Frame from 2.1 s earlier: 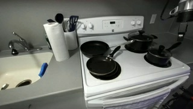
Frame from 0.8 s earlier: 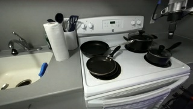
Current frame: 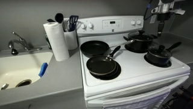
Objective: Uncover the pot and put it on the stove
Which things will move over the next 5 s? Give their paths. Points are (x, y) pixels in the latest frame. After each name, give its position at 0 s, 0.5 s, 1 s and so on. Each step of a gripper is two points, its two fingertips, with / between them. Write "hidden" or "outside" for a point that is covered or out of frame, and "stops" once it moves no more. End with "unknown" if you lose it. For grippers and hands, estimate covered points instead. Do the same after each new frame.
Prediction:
gripper: (160, 34)/(159, 37) (156, 31)/(155, 34) (152, 31)/(151, 33) (145, 32)/(143, 35) (140, 33)/(137, 35) (141, 33)/(135, 34) (142, 32)/(137, 34) (143, 34)/(140, 35) (144, 33)/(141, 35) (143, 33)/(140, 35) (143, 33)/(140, 35)

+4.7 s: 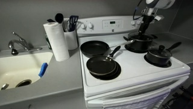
glass pot lid with black knob: (141, 36) (141, 36) (141, 36) (141, 36) (141, 36) (141, 36) (141, 36) (141, 36) (140, 35) (137, 34) (132, 35)
gripper: (143, 33)/(140, 35) (142, 33)/(139, 35) (142, 33)/(139, 35) (142, 33)/(139, 35) (142, 33)/(140, 34) (141, 33)/(140, 34) (141, 33)/(140, 34) (141, 33)/(140, 34) (141, 31)/(140, 33) (138, 30)/(137, 31) (131, 31)/(131, 33)

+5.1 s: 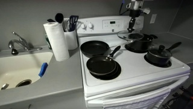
glass pot lid with black knob: (130, 35) (127, 37) (126, 42) (127, 49) (130, 56) (131, 59) (131, 61) (131, 62) (132, 64) stops
gripper: (130, 31)/(129, 33) (127, 33)/(126, 34) (126, 37)/(124, 38) (128, 45)/(125, 46) (131, 52)/(128, 53) (132, 54)/(129, 55) (133, 57)/(129, 58) (132, 58)/(129, 59) (133, 60)/(129, 61) (133, 61)/(129, 61) (134, 62)/(128, 62)

